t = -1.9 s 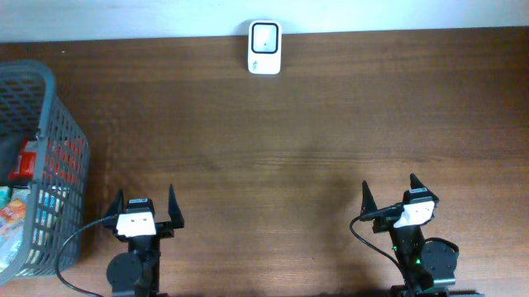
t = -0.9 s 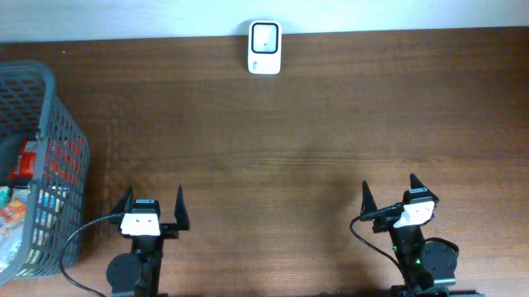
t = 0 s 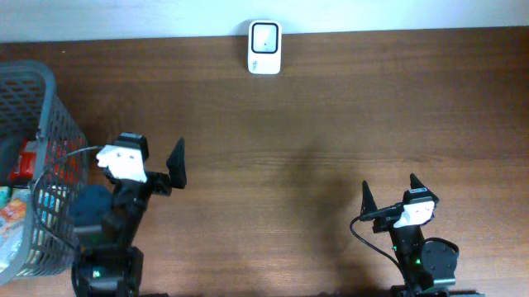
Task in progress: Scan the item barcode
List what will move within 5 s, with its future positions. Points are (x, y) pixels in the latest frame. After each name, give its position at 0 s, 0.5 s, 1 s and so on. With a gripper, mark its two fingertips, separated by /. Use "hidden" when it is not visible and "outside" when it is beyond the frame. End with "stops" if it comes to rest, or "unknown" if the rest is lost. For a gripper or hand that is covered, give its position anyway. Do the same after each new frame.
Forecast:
orange tissue pack: (12, 211) (12, 211) (12, 211) (12, 211) (13, 209) (15, 200) hidden (185, 97) (259, 156) stops
robot's left gripper: (130, 133)/(179, 140) (128, 86)/(177, 93) outside/(19, 102) outside outside/(5, 222) (1, 222)/(6, 214) outside (185, 98)/(185, 98) (228, 119)/(263, 116) outside/(4, 110) outside/(21, 143)

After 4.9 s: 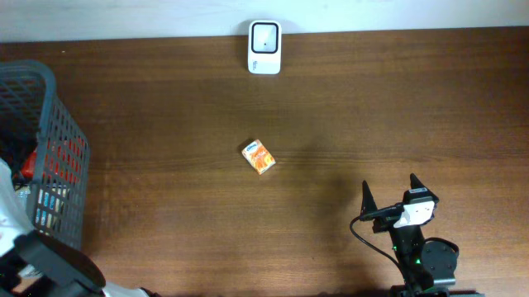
red snack bag: (35, 162) (36, 162) (29, 153) (48, 140) (186, 131) (226, 142) (235, 152) stops
robot's left gripper: outside/(15, 151) (17, 172)/(39, 137) (42, 167)/(53, 150) outside (177, 105)/(177, 105) (202, 109)/(230, 103) outside outside outside/(6, 188) outside outside

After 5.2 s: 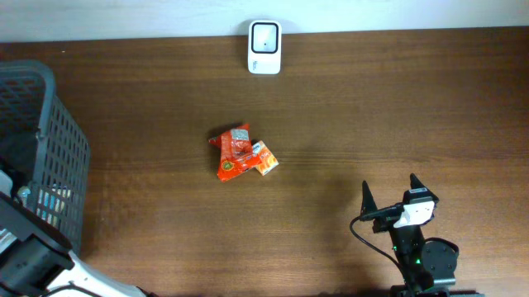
large pale yellow snack bag: (13, 229) (13, 229) (13, 229) (13, 229) (13, 229) (13, 229) (13, 228) (14, 221) (15, 219) (12, 210) (10, 198)
robot's left gripper: outside outside (235, 96)/(235, 96) (275, 137)/(305, 150) (3, 157)/(43, 116) outside/(13, 182) (22, 232)/(54, 201) (9, 213)/(43, 188) (28, 187)/(68, 181) (25, 200)/(36, 200) (15, 183)/(15, 183)

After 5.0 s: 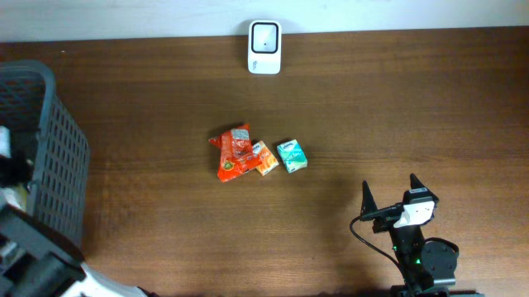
orange tissue pack: (263, 158) (263, 158) (263, 158) (259, 173) stops
red snack bag: (235, 153) (235, 153) (235, 153) (226, 155) stops
large pale yellow snack bag: (10, 198) (70, 64) (251, 121) (283, 142) (282, 144) (282, 144) (282, 144) (282, 144) (281, 144) (280, 144) (275, 139)
robot's left gripper: (15, 183)/(15, 183) (54, 31)/(55, 31) (296, 101)/(296, 102) (296, 144)/(301, 150) (139, 57)/(189, 66) (6, 100)/(60, 81) stops
robot's right gripper: (366, 183)/(410, 175) (366, 183)/(410, 175) (366, 183)/(410, 175) (366, 183)/(410, 175) (366, 183)/(410, 175) (366, 183)/(410, 175) (366, 183)/(410, 175) (366, 183)/(410, 175) (351, 184)/(393, 166) (299, 141)/(322, 141) (274, 135)/(302, 148)

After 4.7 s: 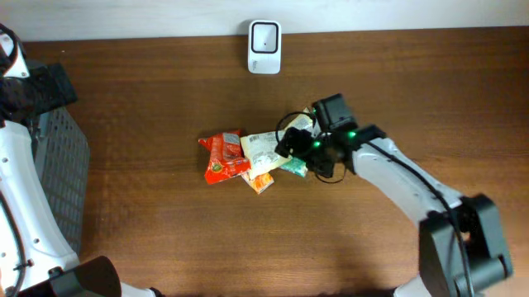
teal tissue pack: (294, 163) (293, 151) stops
large pale yellow snack bag: (279, 144) (272, 135) (272, 128) (298, 115) (324, 101) (317, 82) (289, 60) (261, 37) (314, 70) (422, 140) (427, 149)
robot's right gripper: (277, 151)/(307, 165) (274, 133)/(302, 140) (267, 126)/(286, 133) (286, 103)/(286, 103) (356, 73)/(356, 73) (281, 19)/(282, 19) (253, 15)/(253, 15) (246, 30)/(246, 30) outside (432, 128)/(432, 128) (412, 86)/(444, 104)

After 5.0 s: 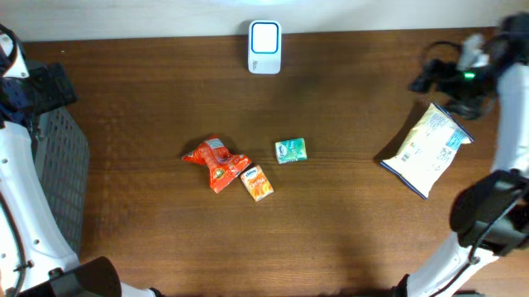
teal tissue pack: (291, 150) hidden hidden (313, 122) (313, 122) (304, 120) (287, 95) (291, 82) (280, 68) hidden hidden
robot's right gripper: (412, 86)/(444, 104) (280, 171)/(298, 157) (273, 165)/(292, 152) (309, 100)/(332, 91) (316, 119)/(321, 117) (312, 130)/(312, 130) (296, 96)/(296, 96) (305, 86)/(304, 86) (288, 70)/(288, 70) (273, 46)/(273, 46) (277, 36)/(277, 36)

